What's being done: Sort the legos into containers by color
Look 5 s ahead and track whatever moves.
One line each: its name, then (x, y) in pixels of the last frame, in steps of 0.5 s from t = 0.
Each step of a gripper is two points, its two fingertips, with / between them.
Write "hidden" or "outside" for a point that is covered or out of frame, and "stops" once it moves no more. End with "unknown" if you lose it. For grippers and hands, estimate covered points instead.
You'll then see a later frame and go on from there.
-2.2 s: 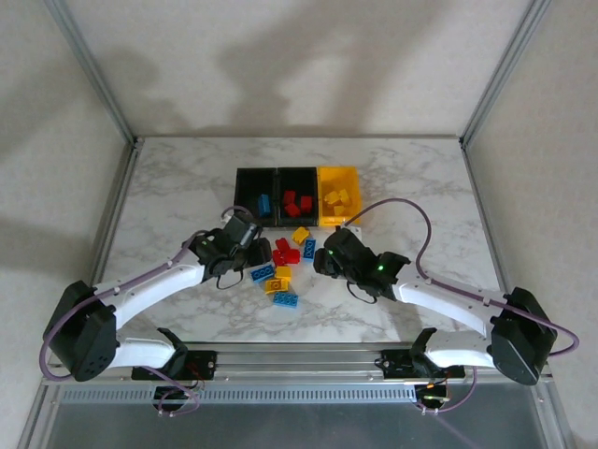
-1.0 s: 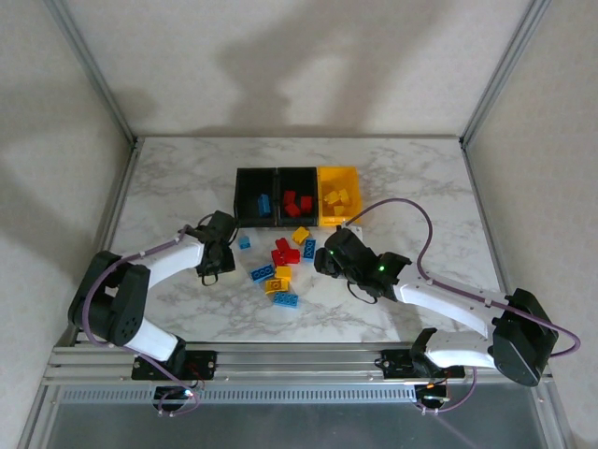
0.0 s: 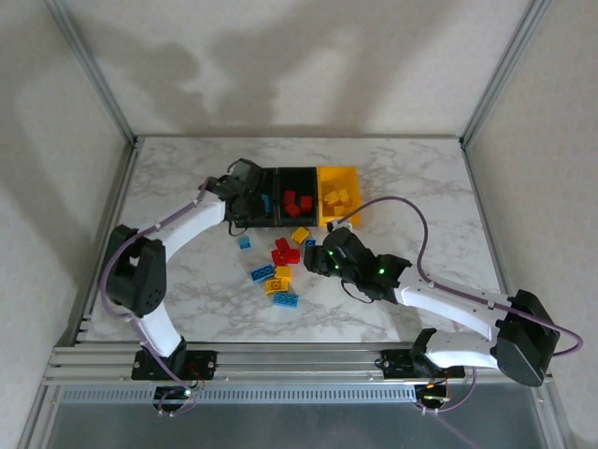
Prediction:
red lego brick: (278, 257) (278, 257) (278, 257) (278, 257) (278, 257) (278, 257) (278, 257) (277, 258) (277, 256) (285, 231) (296, 202)
robot's left gripper: (249, 212)/(258, 210) (255, 201)/(264, 199) (249, 202)/(265, 198) (242, 213)/(260, 208) (240, 249)/(258, 244) (244, 264)/(263, 259) (260, 255)/(276, 251) (268, 254)/(281, 251) (272, 251)/(278, 250) (279, 222)/(285, 221) (293, 188)/(299, 187)

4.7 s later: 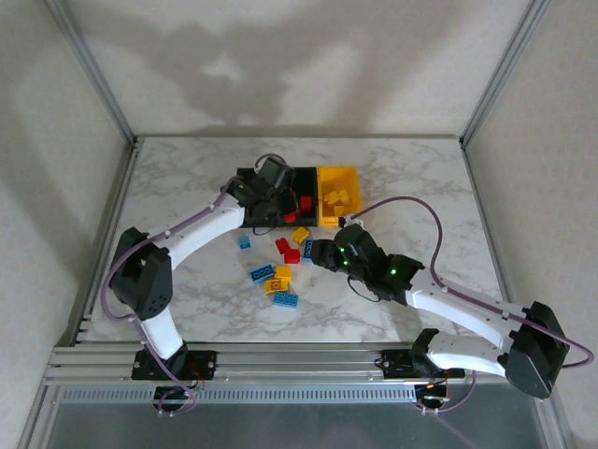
red lego brick: (290, 216) (298, 197) (298, 194) (304, 191) stops
red lego brick: (292, 256) (292, 256) (292, 256) (292, 256) (292, 256) (292, 256) (291, 256) (291, 254) hidden (296, 193) (296, 196)
robot's left gripper: (285, 205)/(290, 204) (294, 185)/(300, 184) (287, 183)/(300, 181) (275, 194)/(292, 191) (274, 242)/(295, 240) (279, 254)/(299, 253) (287, 253)/(297, 253) (286, 248)/(296, 248) (288, 208)/(297, 207) (291, 183)/(300, 182) (289, 188)/(303, 186)
robot's right gripper: (315, 247)/(332, 250) (320, 247)/(337, 249) (323, 245)/(340, 248) (323, 250)/(341, 252) (317, 264)/(337, 264) (319, 270)/(339, 270) (321, 271)/(340, 271) (321, 271)/(340, 271) (320, 259)/(339, 261) (316, 248)/(335, 251) (319, 245)/(339, 248)

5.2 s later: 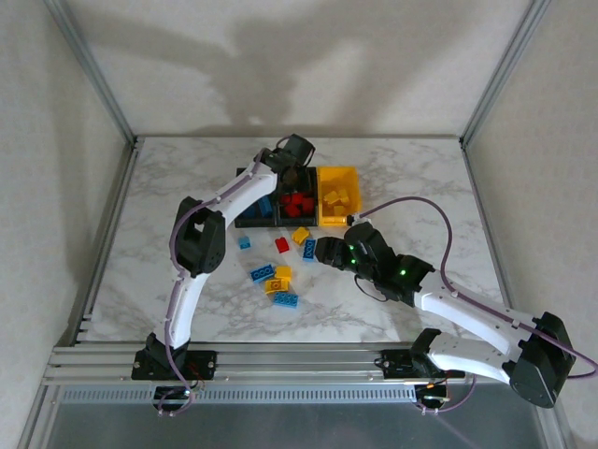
long blue lego brick: (309, 250) (309, 250) (309, 250) hidden hidden hidden hidden hidden (249, 191) stops
robot's left gripper: (288, 188)/(304, 186) (271, 185)/(289, 181) (247, 238)/(264, 234) (240, 244)/(256, 239) (240, 245)/(257, 240) (233, 240)/(248, 232) (217, 235)/(230, 225) (216, 238)/(228, 228) (216, 239)/(228, 228) (220, 249)/(234, 239) (235, 264)/(250, 256)
robot's right gripper: (320, 245)/(339, 248) (320, 243)/(339, 247) (306, 247)/(326, 250) (300, 251)/(318, 254) (306, 254)/(314, 255) (308, 240)/(317, 241) (269, 214)/(278, 213) (249, 196)/(258, 197) (247, 192)/(261, 192) (271, 200)/(287, 200) (290, 247)/(312, 246)

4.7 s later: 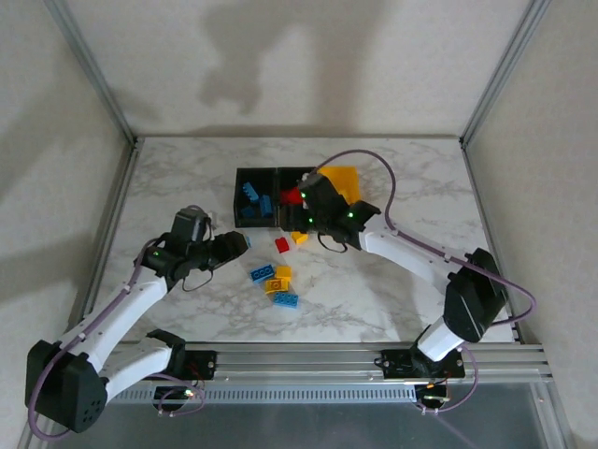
small yellow lego brick: (283, 273) (283, 273) (283, 273) hidden hidden hidden hidden hidden (332, 185) stops
robot's left gripper: (230, 253)/(244, 245) (233, 272)/(247, 263) (231, 279)/(246, 270) (231, 280)/(246, 271) (232, 280)/(246, 271) (242, 274)/(257, 265) (273, 240)/(287, 232) (274, 240)/(288, 233) (273, 240)/(287, 233) (264, 242)/(279, 234) (243, 255)/(264, 246)
robot's right gripper: (284, 218)/(302, 218) (284, 256)/(306, 256) (279, 270)/(300, 270) (272, 270)/(291, 270) (280, 272)/(292, 272) (301, 248)/(313, 250) (329, 194)/(340, 198) (328, 175)/(339, 179) (328, 174)/(342, 180) (330, 174)/(345, 180) (318, 223)/(336, 224)

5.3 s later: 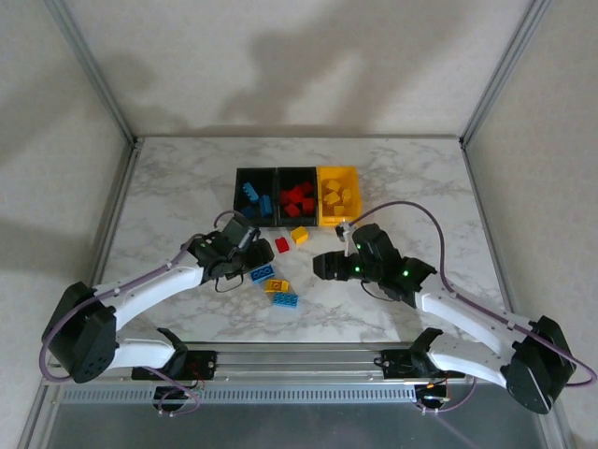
long blue lego brick: (262, 273) hidden hidden hidden hidden hidden hidden hidden (263, 187) stops
robot's left gripper: (242, 264)/(266, 253) (249, 277)/(275, 268) (256, 274)/(274, 268) (253, 238)/(270, 231) (247, 199)/(264, 190) (253, 189)/(269, 180) (252, 188)/(270, 179) (251, 189)/(269, 179) (247, 188)/(266, 177) (247, 189)/(266, 179) (241, 210)/(262, 203)
robot's right gripper: (314, 263)/(330, 260) (319, 270)/(334, 268) (319, 274)/(333, 272) (307, 276)/(321, 273) (296, 254)/(311, 253) (299, 250)/(313, 249) (301, 249)/(316, 248) (302, 249)/(316, 248) (302, 249)/(316, 248) (303, 249)/(318, 248) (301, 258)/(316, 255)

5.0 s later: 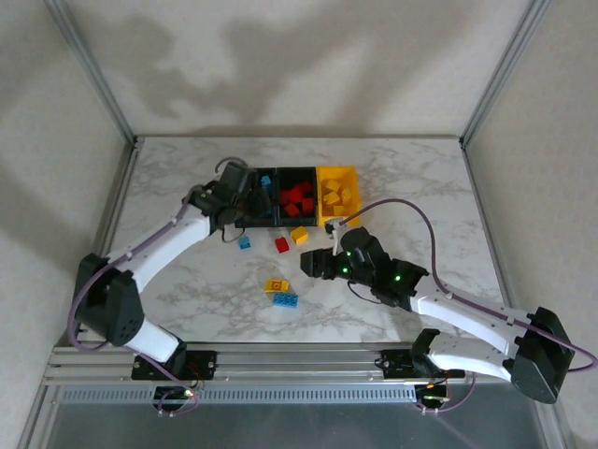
small blue lego brick: (244, 242) hidden hidden hidden hidden hidden hidden (251, 204) stops
robot's left gripper: (241, 209)/(262, 202) (234, 244)/(255, 239) (237, 247)/(252, 244) (238, 243)/(247, 241) (243, 216)/(253, 214) (247, 198)/(256, 196) (245, 199)/(260, 195) (239, 204)/(255, 199) (229, 241)/(246, 235) (226, 257)/(244, 249) (225, 258)/(242, 250)
robot's right gripper: (301, 257)/(316, 254) (286, 277)/(301, 271) (287, 272)/(302, 266) (287, 272)/(302, 266) (287, 271)/(303, 265) (288, 270)/(303, 264) (288, 268)/(304, 262) (290, 267)/(308, 262) (287, 278)/(307, 269) (282, 298)/(299, 286) (278, 309)/(289, 299)

